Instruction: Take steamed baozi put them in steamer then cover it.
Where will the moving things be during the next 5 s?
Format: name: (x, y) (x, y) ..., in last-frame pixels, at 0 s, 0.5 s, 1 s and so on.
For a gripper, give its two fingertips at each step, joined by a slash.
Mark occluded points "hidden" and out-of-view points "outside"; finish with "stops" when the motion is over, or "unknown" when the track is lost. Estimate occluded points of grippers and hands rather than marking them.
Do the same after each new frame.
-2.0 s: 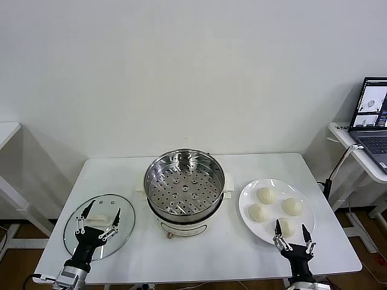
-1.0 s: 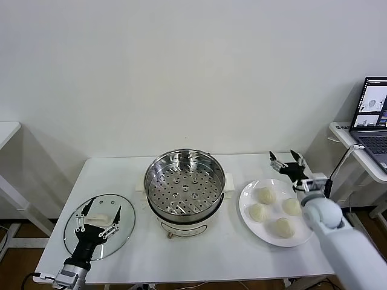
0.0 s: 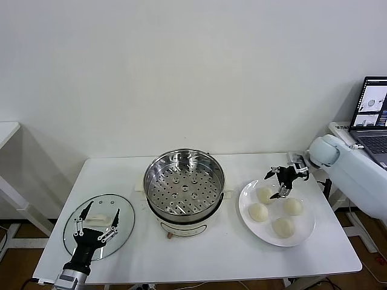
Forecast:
white baozi: (266, 195) (266, 195) (264, 195) (264, 188) (229, 147) (191, 156) (185, 167) (184, 172) stops
robot's left gripper: (91, 201)/(119, 209) (88, 201)/(117, 208) (87, 201)/(116, 208) (88, 198)/(116, 206) (89, 196)/(118, 203) (88, 194)/(117, 201) (85, 193)/(114, 200) stops
robot's right gripper: (269, 182)/(275, 202) (267, 184)/(275, 202) (265, 188)/(271, 204) (258, 173)/(265, 187) (210, 141)/(225, 151) (181, 158)/(199, 161) (177, 170)/(196, 171) (178, 168)/(200, 170) (224, 146)/(241, 162) (261, 182)/(271, 202) (262, 199)/(269, 219)

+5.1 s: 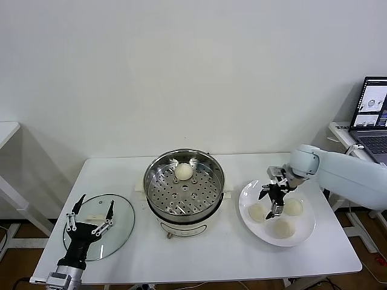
white baozi: (258, 212) (259, 209) (256, 200) (233, 169) (197, 171) (174, 185) (166, 192) stops
robot's right gripper: (260, 201)/(267, 221) (258, 205)/(263, 222) (256, 186)/(262, 202) (223, 157)/(232, 172) (189, 169)/(198, 184) (170, 181)/(178, 195) (163, 187)/(171, 202) (167, 176)/(179, 195) (231, 165)/(244, 186) (274, 199)/(286, 221) (280, 214)/(291, 236)

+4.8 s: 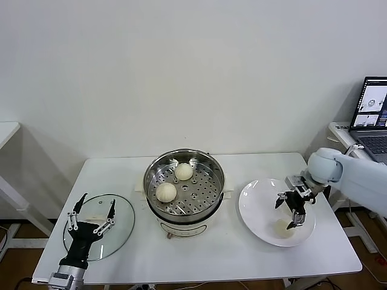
white baozi: (284, 227) (284, 227) (279, 217) (246, 178) (212, 175) (201, 188) (196, 199) (193, 202) stops
robot's left gripper: (84, 194)/(114, 200) (82, 194)/(112, 200) (81, 193)/(112, 198) (83, 190)/(114, 196) (84, 190)/(115, 196) (83, 188)/(114, 194) (81, 188)/(113, 194) (80, 188)/(112, 193) (79, 187)/(111, 193) stops
robot's right gripper: (279, 210)/(290, 232) (281, 217)/(290, 237) (276, 209)/(284, 226) (235, 164)/(250, 178) (199, 176)/(218, 179) (190, 195)/(209, 191) (188, 205)/(207, 199) (183, 205)/(206, 197) (201, 162)/(225, 170) (273, 157)/(284, 177) (293, 186)/(300, 206)

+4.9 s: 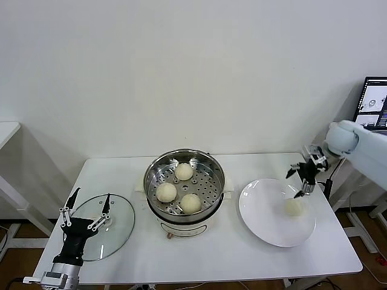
white baozi: (293, 207) (293, 207) (293, 207) (293, 206) (266, 176) (233, 164) (212, 172) (206, 178) (206, 180) stops
robot's left gripper: (77, 188)/(109, 193) (76, 189)/(108, 194) (75, 190)/(107, 195) (74, 189)/(106, 194) (78, 185)/(110, 190) (81, 184)/(112, 190) (79, 184)/(111, 190) (78, 184)/(110, 190) (76, 184)/(108, 189) (74, 182)/(107, 187) (67, 174)/(102, 180)
robot's right gripper: (291, 181)/(298, 201) (294, 194)/(300, 214) (294, 198)/(299, 216) (295, 197)/(299, 212) (271, 165)/(277, 180) (230, 155)/(238, 170) (210, 166)/(218, 180) (206, 172)/(214, 185) (205, 172)/(215, 189) (203, 165)/(215, 184) (188, 122)/(187, 147)

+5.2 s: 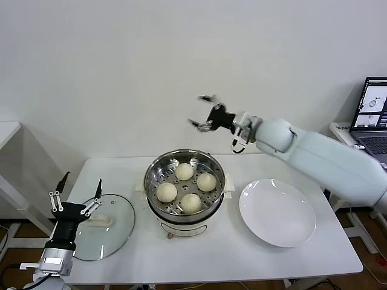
glass lid with white handle: (99, 227) (99, 227) (99, 227) (99, 227) (99, 227) (99, 227) (99, 227) (99, 227) (96, 224) (90, 217) (86, 180)
robot's left gripper: (67, 172)/(100, 179) (61, 178)/(91, 188) (69, 205)/(87, 218) (83, 215)/(94, 227) (88, 213)/(96, 225) (90, 210)/(98, 221) (93, 206)/(100, 218) (94, 201)/(100, 213) (96, 203)/(100, 210) (94, 204)/(95, 205) (75, 162)/(77, 164)
robot's right gripper: (207, 94)/(193, 116) (280, 118)/(255, 123) (297, 161)/(272, 160) (296, 178)/(272, 175) (294, 184)/(270, 182) (295, 186)/(271, 183) (295, 186)/(271, 184) (293, 187)/(269, 184) (293, 185)/(269, 182) stops

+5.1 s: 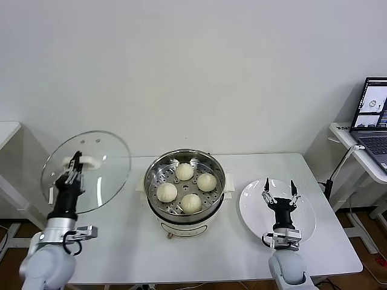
glass lid with white handle: (86, 172) (140, 168) (177, 174) (186, 179) (186, 180) stops
robot's left gripper: (77, 154)/(79, 155) (129, 142)/(131, 144) (174, 150)/(175, 152) (187, 154)/(188, 157) (189, 157)/(189, 159) (187, 158)/(187, 160) (187, 159)/(187, 161) (186, 160)/(186, 162) (186, 157)/(187, 165) (181, 154)/(185, 172) (140, 152)/(155, 170)

